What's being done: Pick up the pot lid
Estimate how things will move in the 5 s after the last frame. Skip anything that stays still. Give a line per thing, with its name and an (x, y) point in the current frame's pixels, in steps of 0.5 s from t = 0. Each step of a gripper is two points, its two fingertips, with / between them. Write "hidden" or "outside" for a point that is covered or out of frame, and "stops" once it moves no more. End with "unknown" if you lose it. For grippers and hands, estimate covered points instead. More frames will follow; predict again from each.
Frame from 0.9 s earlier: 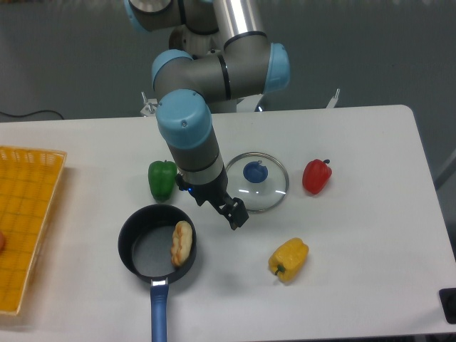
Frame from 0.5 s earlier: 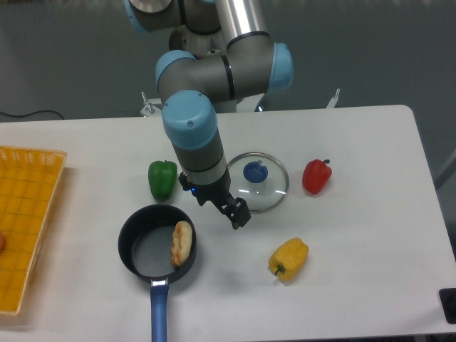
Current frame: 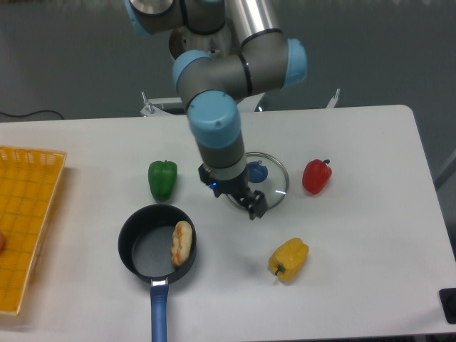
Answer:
gripper: (251, 219)/(219, 198) (268, 195)/(234, 178) (265, 184)/(231, 169) (263, 178)/(229, 164) (263, 171)/(231, 158) (268, 174)/(236, 161) (270, 178)/(239, 165) (272, 180)/(241, 167) (271, 182)/(241, 169) (269, 183)/(242, 170) (267, 182)/(245, 171)

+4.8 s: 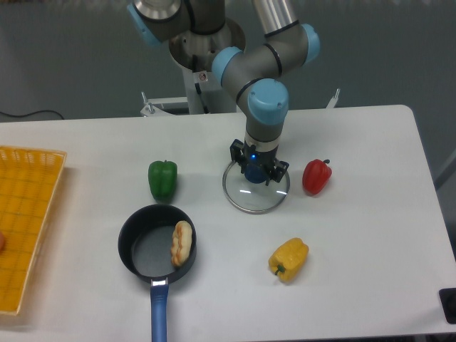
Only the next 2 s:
gripper: (268, 182)/(244, 171) (266, 182)/(246, 172) (267, 182)/(248, 173) (269, 180)/(250, 171) (273, 177)/(253, 167)

